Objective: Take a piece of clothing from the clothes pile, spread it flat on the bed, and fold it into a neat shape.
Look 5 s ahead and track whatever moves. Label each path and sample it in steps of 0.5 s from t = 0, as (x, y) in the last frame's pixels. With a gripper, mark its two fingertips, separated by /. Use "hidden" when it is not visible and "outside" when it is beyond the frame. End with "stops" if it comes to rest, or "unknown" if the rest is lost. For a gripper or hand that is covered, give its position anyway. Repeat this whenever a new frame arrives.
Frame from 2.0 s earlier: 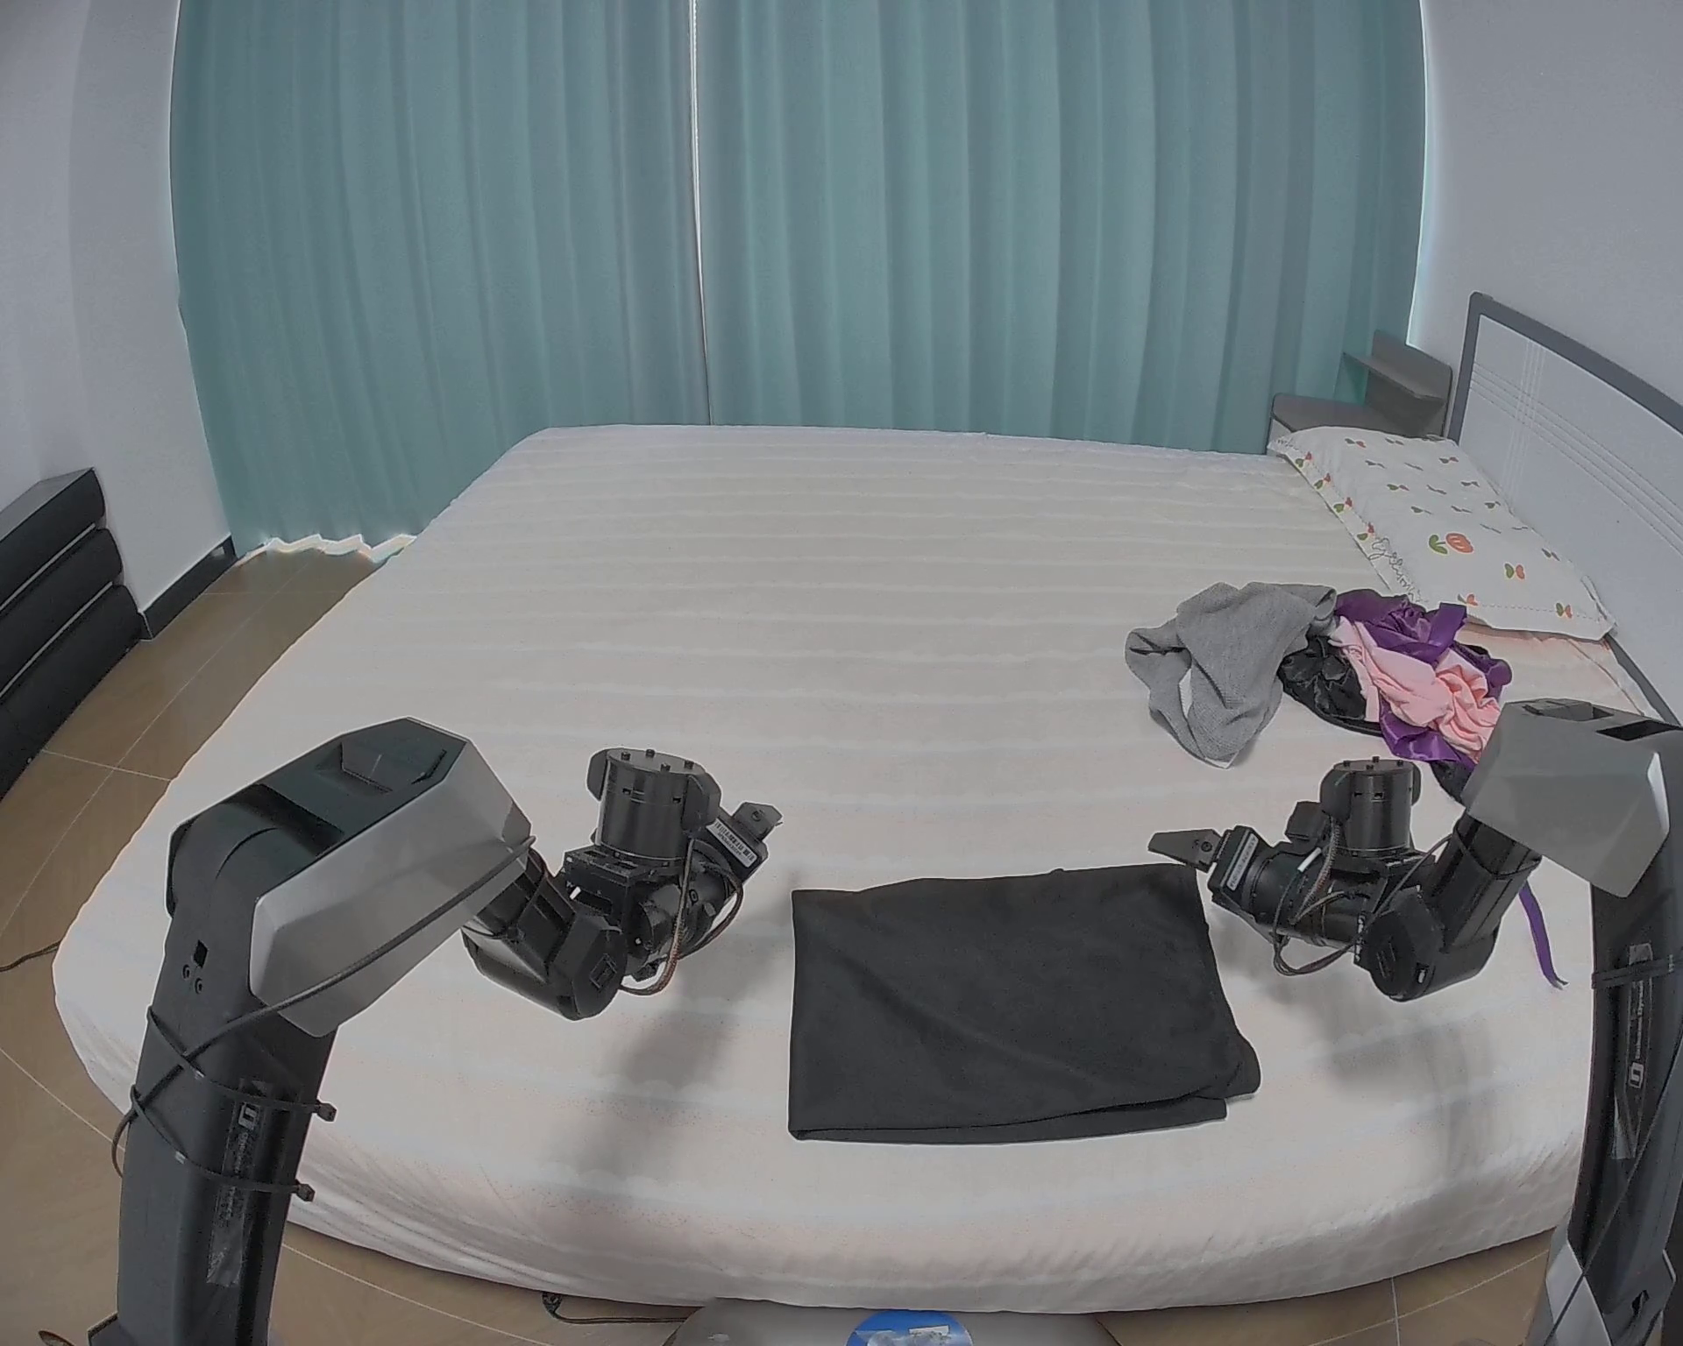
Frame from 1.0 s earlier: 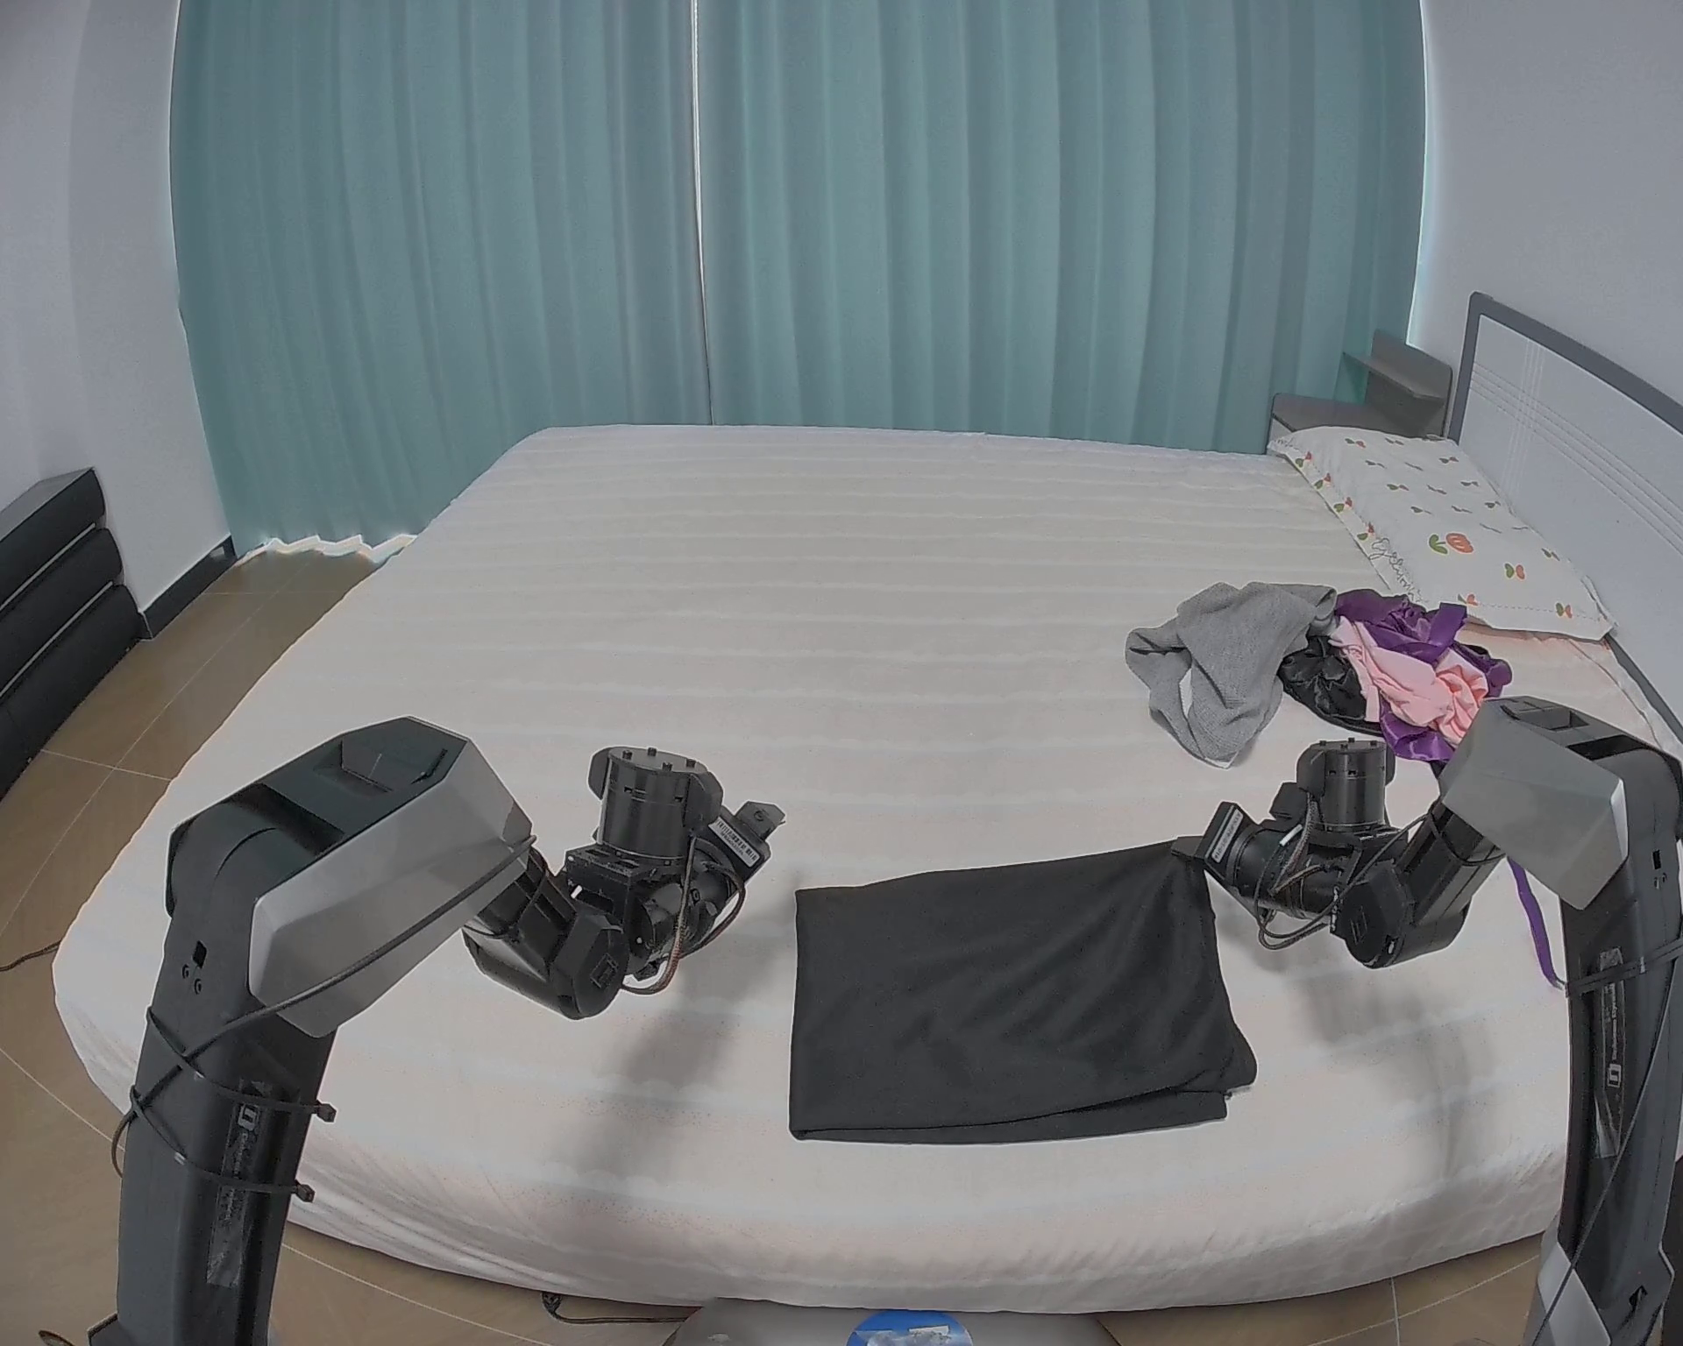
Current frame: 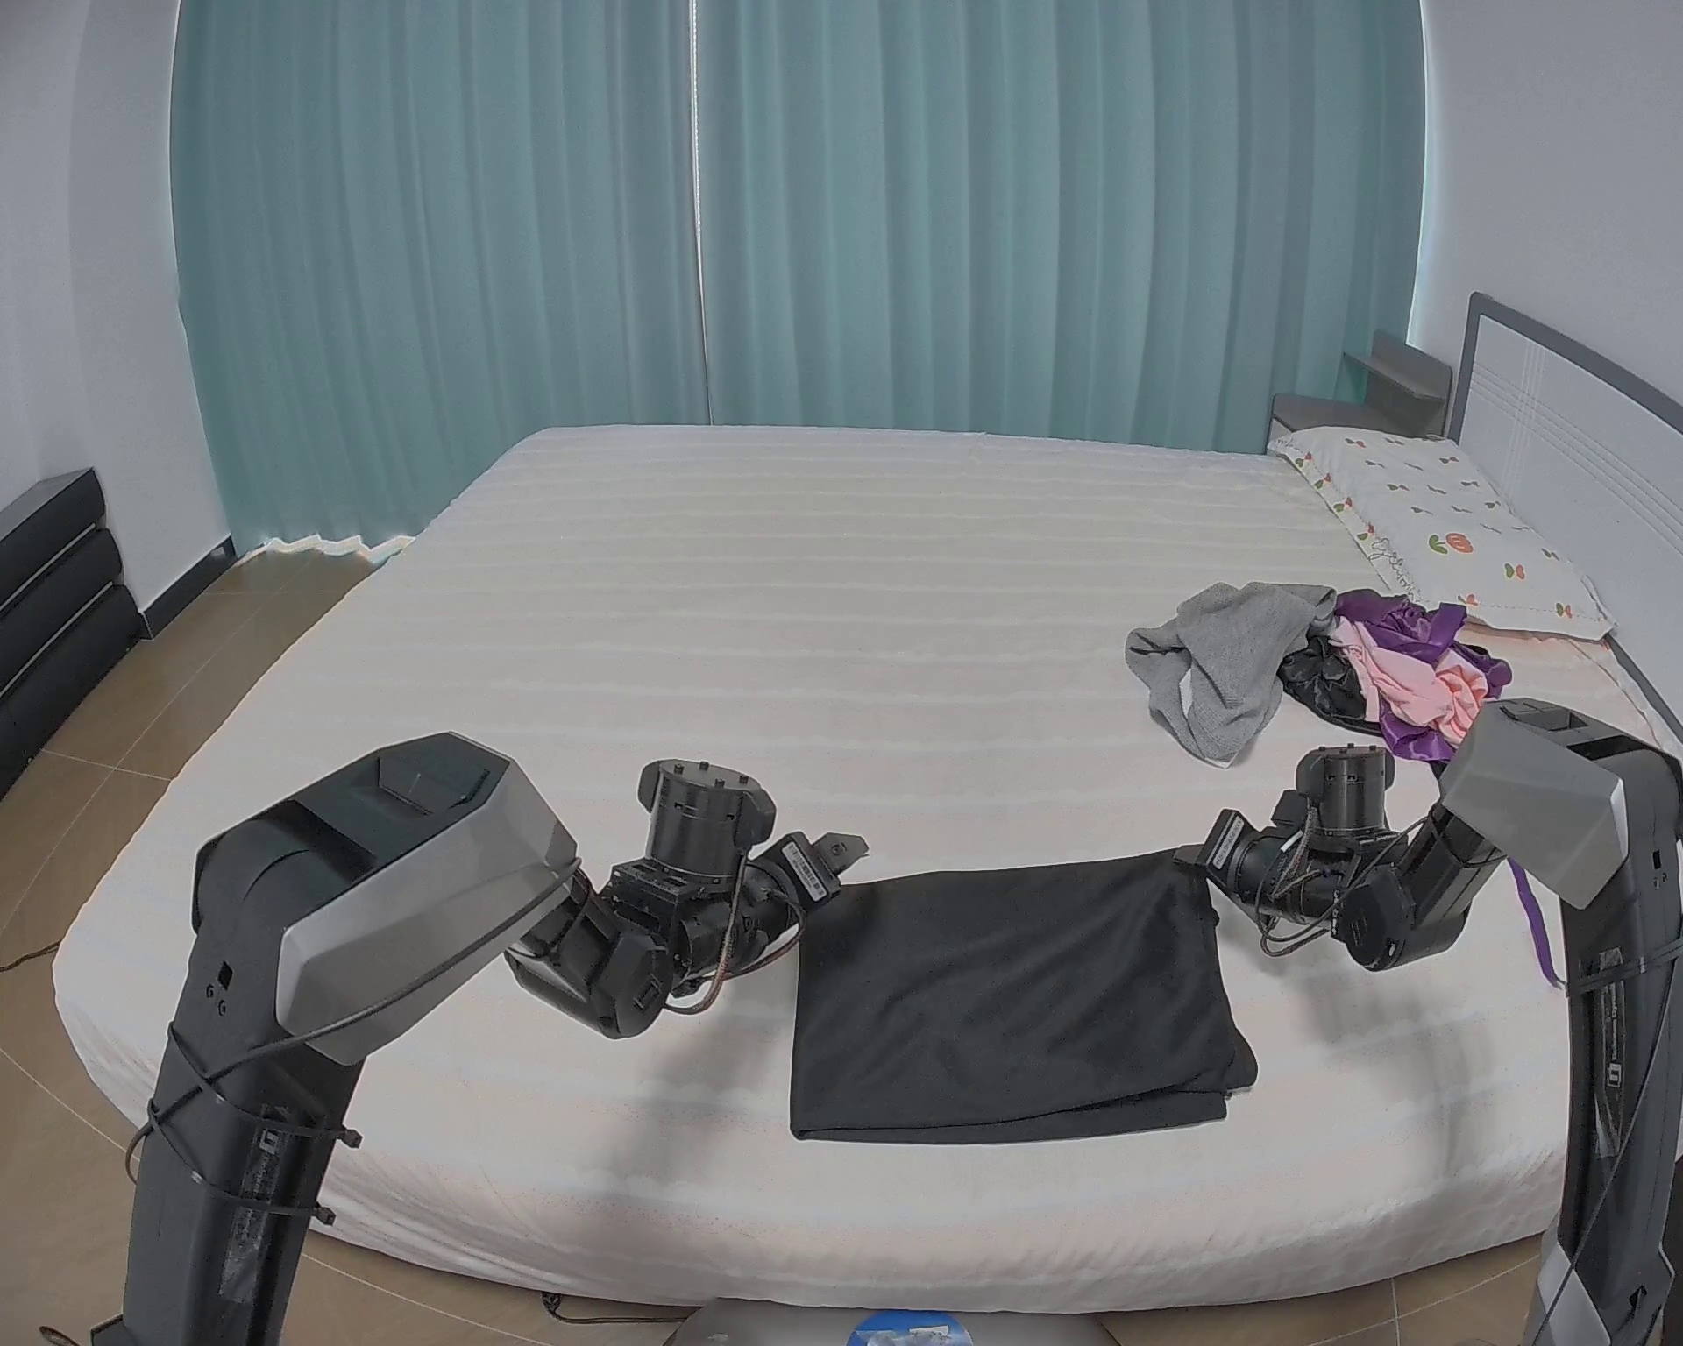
folded black garment: (1015, 999) (1015, 999) (1015, 996) (1007, 994) (1007, 996) (1007, 996) (1007, 996) (993, 1000) (958, 1008) (922, 1016) (915, 1017)
robot's left gripper: (764, 911)/(852, 848) (806, 906)/(871, 866) (814, 882)/(819, 879) (788, 877)/(794, 874) (740, 910)/(821, 848) (674, 970)/(758, 900) (675, 996)/(759, 918) (680, 983)/(761, 902) (674, 984)/(755, 903) (660, 960)/(747, 895) (679, 981)/(772, 935)
robot's right gripper: (1181, 860)/(1185, 863) (1185, 856)/(1188, 859) (1186, 853)/(1189, 856) (1184, 857)/(1188, 860) (1166, 828)/(1225, 886) (1191, 906)/(1250, 971) (1213, 959)/(1271, 1031) (1213, 957)/(1271, 1030) (1213, 950)/(1268, 1021) (1206, 950)/(1260, 1022) (1196, 963)/(1252, 1034)

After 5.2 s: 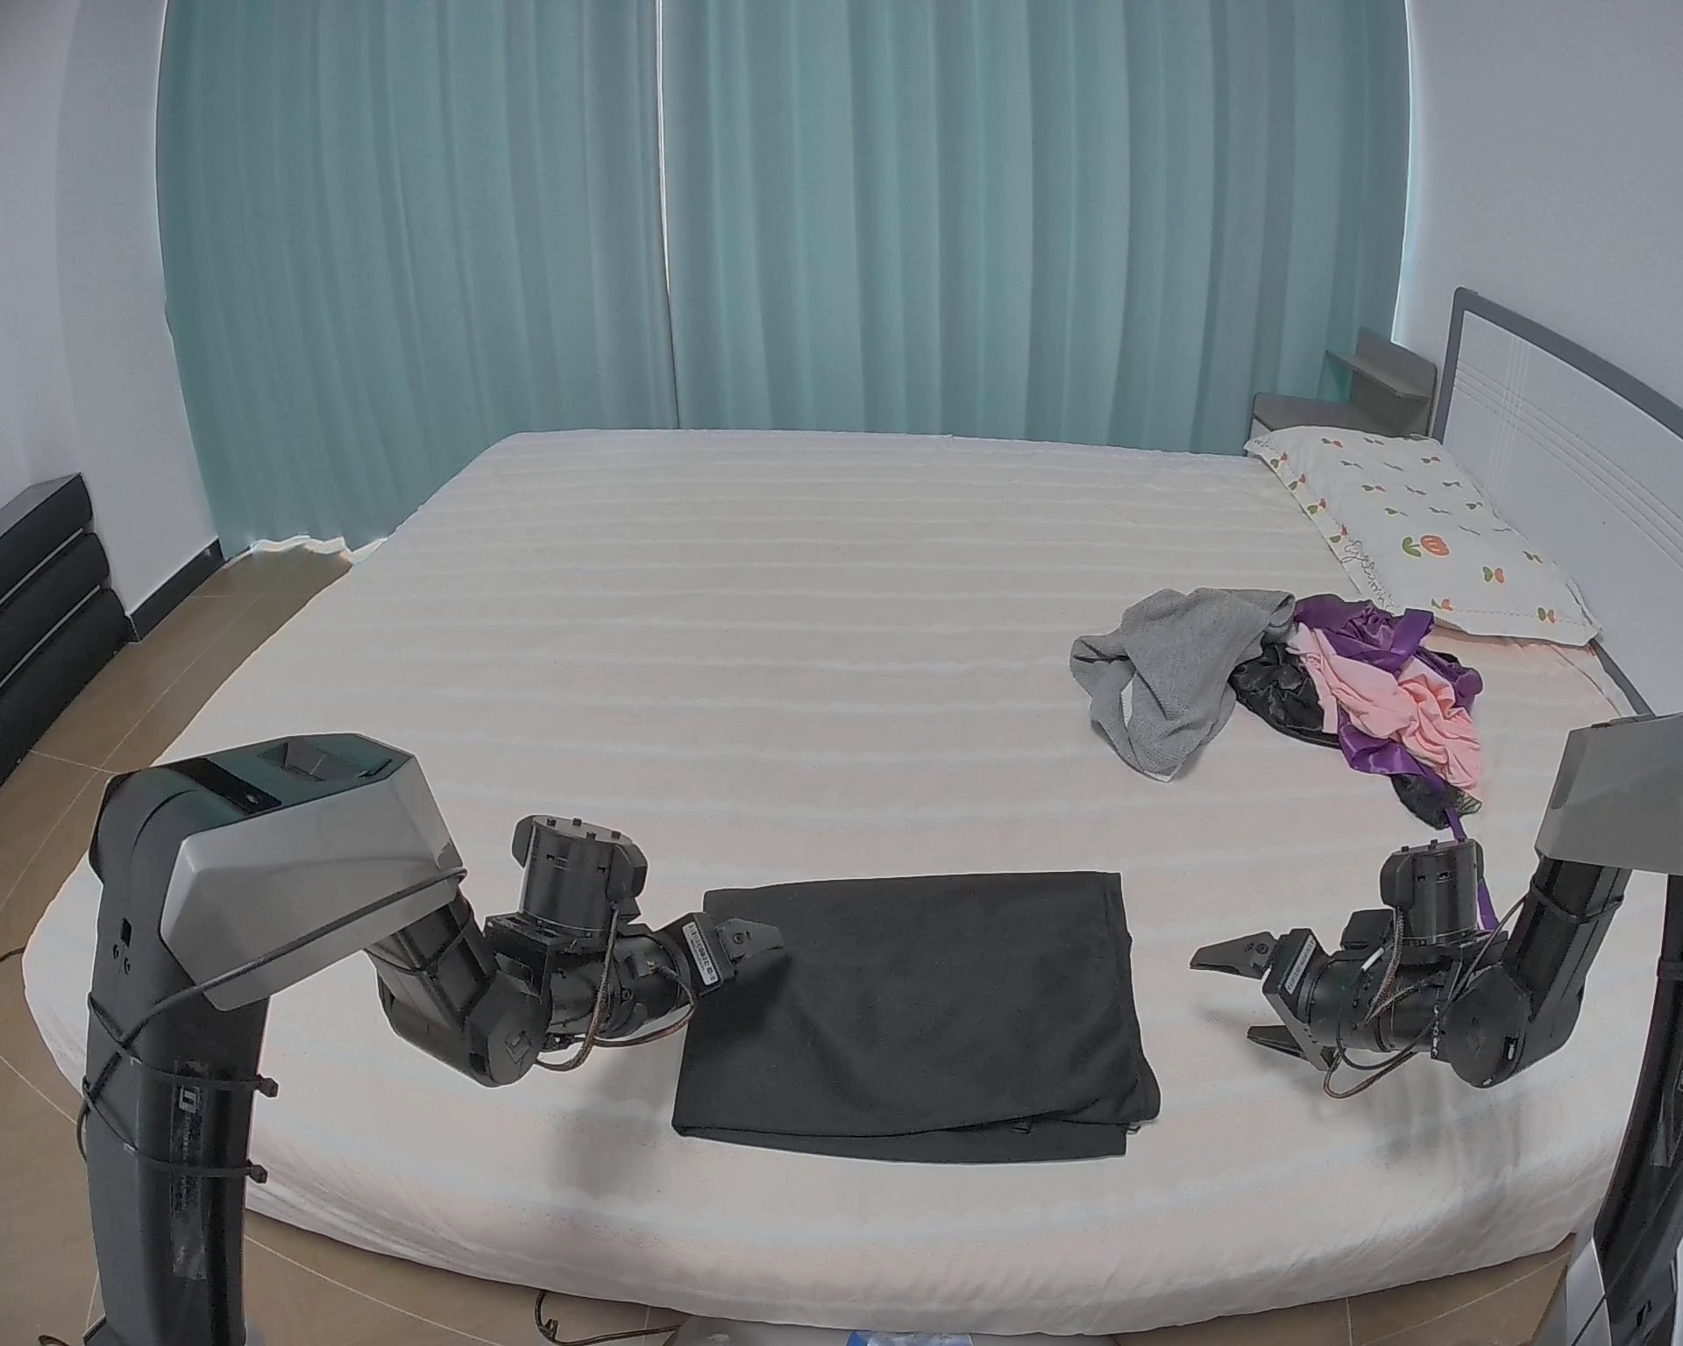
folded black garment: (915, 1017) (913, 1017) (911, 1017) (908, 1017) (908, 1018) (902, 1020) (884, 1022) (877, 1028) (870, 1033) stops
robot's left gripper: (679, 985)/(771, 939) (719, 968)/(726, 965) (716, 965)/(722, 961) (706, 968)/(711, 964) (698, 975)/(704, 971) (679, 967)/(685, 962) (658, 960)/(663, 956) (651, 962)/(657, 957) (652, 965)/(657, 960) (645, 974)/(651, 969) (644, 977)/(650, 972)

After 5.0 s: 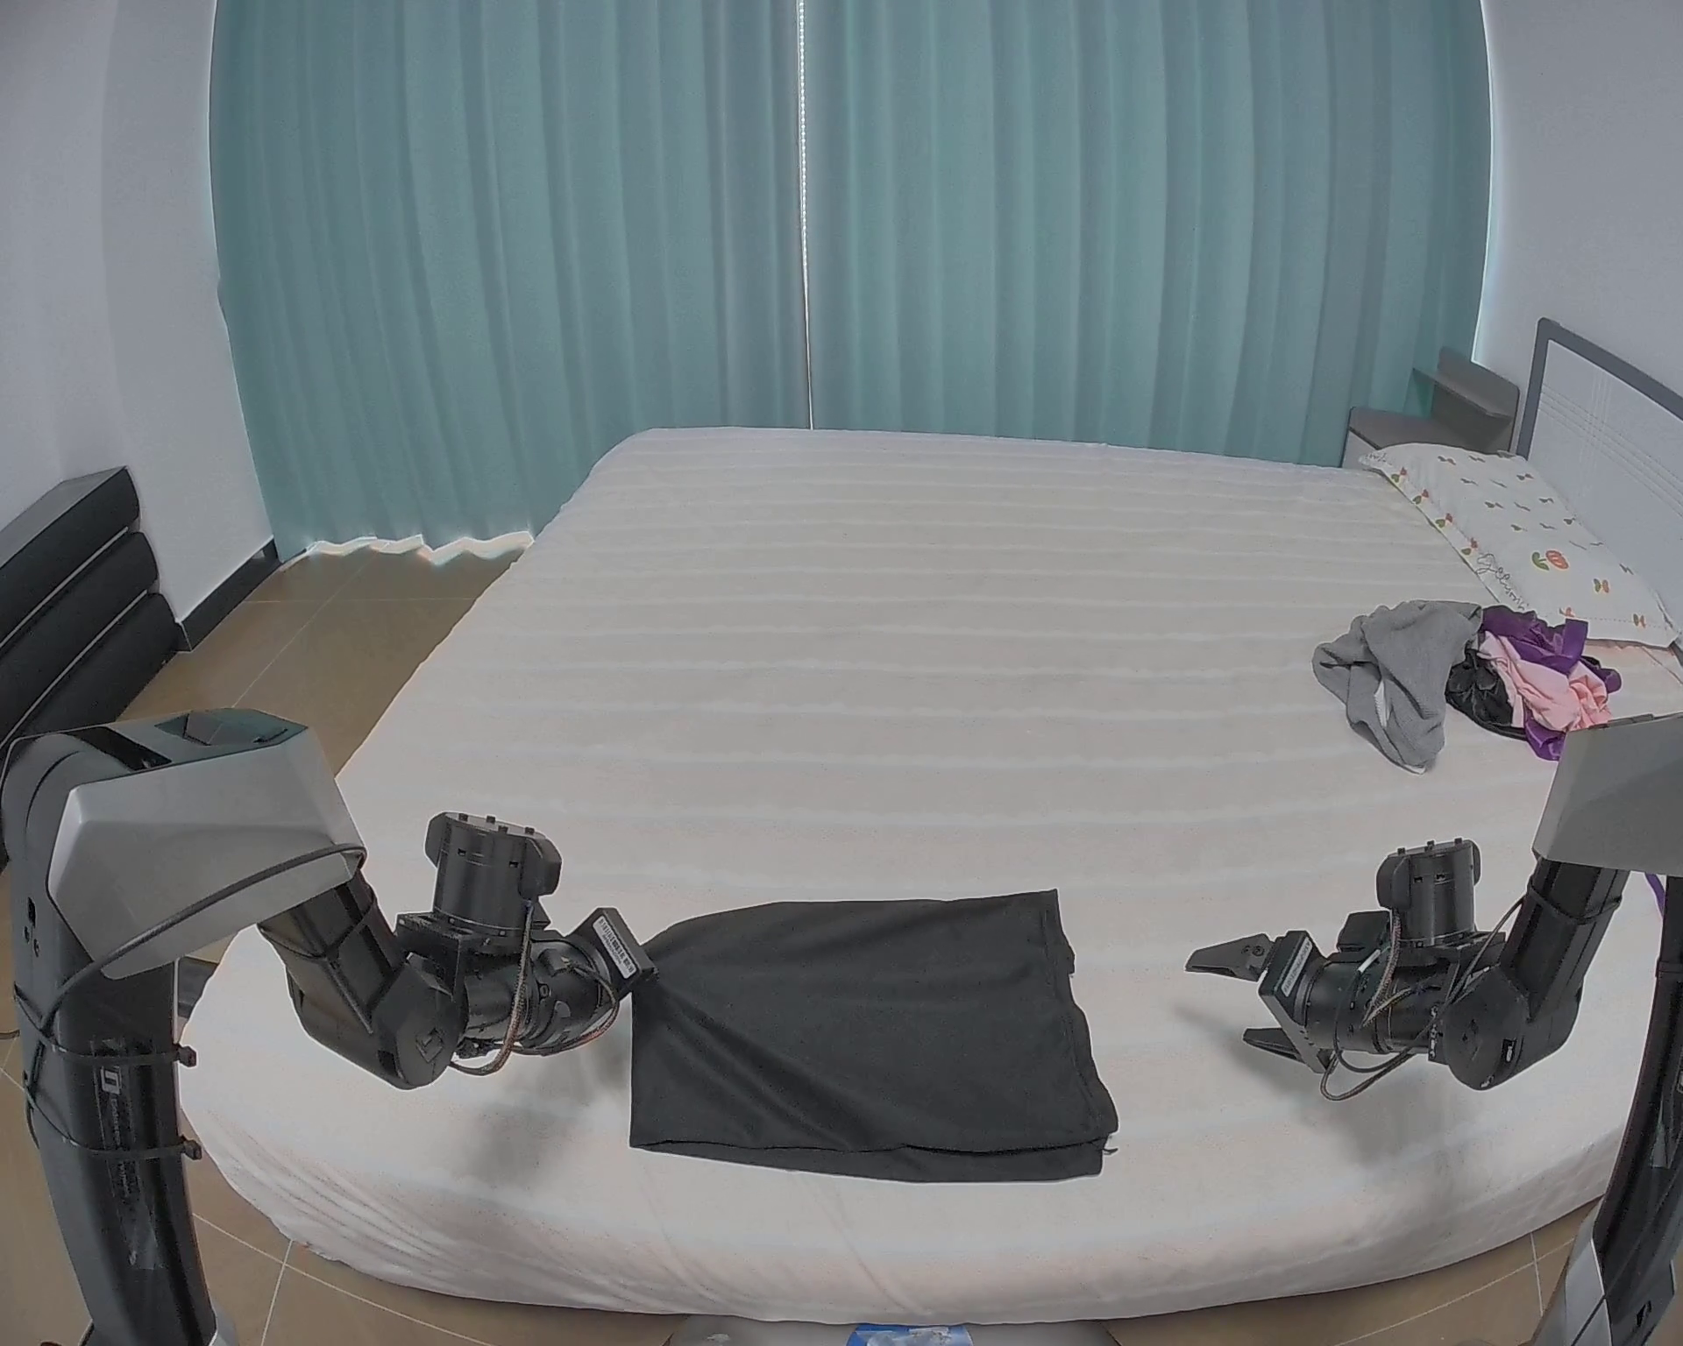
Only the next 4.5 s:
robot's left gripper: (644, 977)/(650, 972) (603, 1017)/(686, 946) (522, 1035)/(600, 956) (371, 930)/(444, 846) (194, 900)/(278, 843) (27, 984)/(123, 990) (0, 1055)/(101, 1093) (68, 1102)/(183, 1172) (50, 1094)/(177, 1166) (89, 1122)/(202, 1189)
robot's right gripper: (1196, 965)/(1251, 1036) (1197, 979)/(1253, 1049) (1213, 982)/(1270, 1050) (1351, 892)/(1409, 948) (1515, 944)/(1571, 948) (1579, 1118)/(1658, 1048) (1636, 1075)/outside (1609, 1102)/outside (1605, 1106)/outside (1577, 1135)/(1670, 1070)

